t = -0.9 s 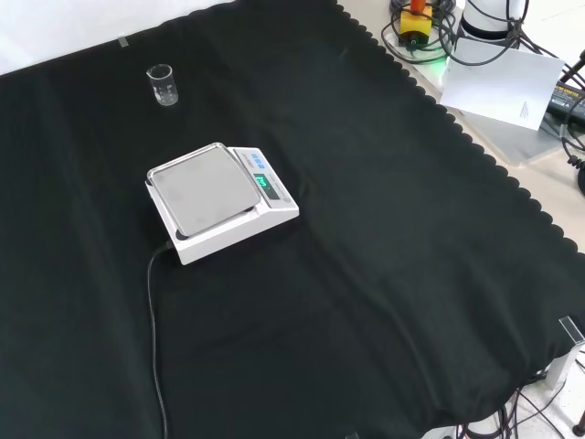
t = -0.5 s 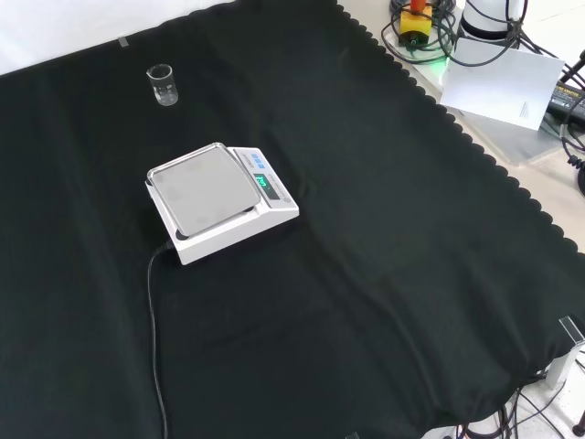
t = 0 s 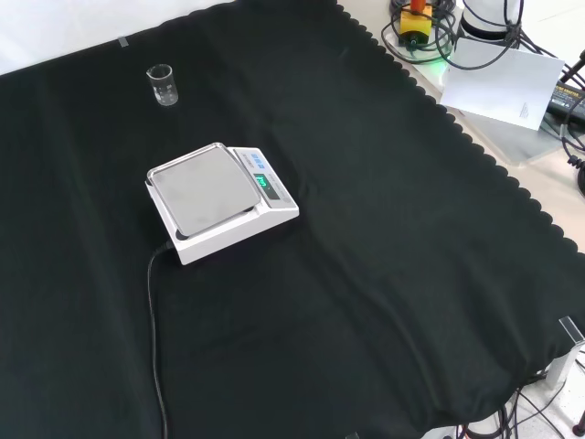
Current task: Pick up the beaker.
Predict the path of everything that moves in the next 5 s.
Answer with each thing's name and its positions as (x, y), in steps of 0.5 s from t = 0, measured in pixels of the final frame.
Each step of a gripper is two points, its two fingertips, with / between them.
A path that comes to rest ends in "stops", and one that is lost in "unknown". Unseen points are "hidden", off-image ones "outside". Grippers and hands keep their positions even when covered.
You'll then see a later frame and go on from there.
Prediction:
robot gripper: outside outside (200, 4)/(249, 9) outside outside outside (144, 44)/(193, 45) (134, 56)/(196, 59) (135, 69)/(194, 70) (136, 79)/(193, 79) (138, 86)/(194, 85)

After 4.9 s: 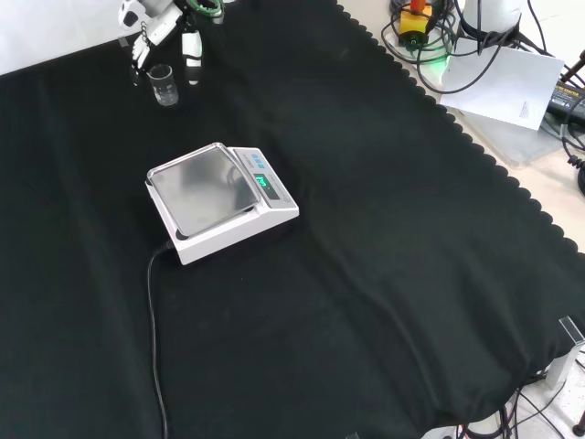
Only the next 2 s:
small glass beaker: (163, 85) (165, 85) (163, 75) (161, 65) (160, 59)
robot gripper: (137, 85)/(193, 84) (141, 90)/(197, 86) (141, 78)/(190, 75) (142, 66)/(183, 65) (143, 59)/(179, 59)

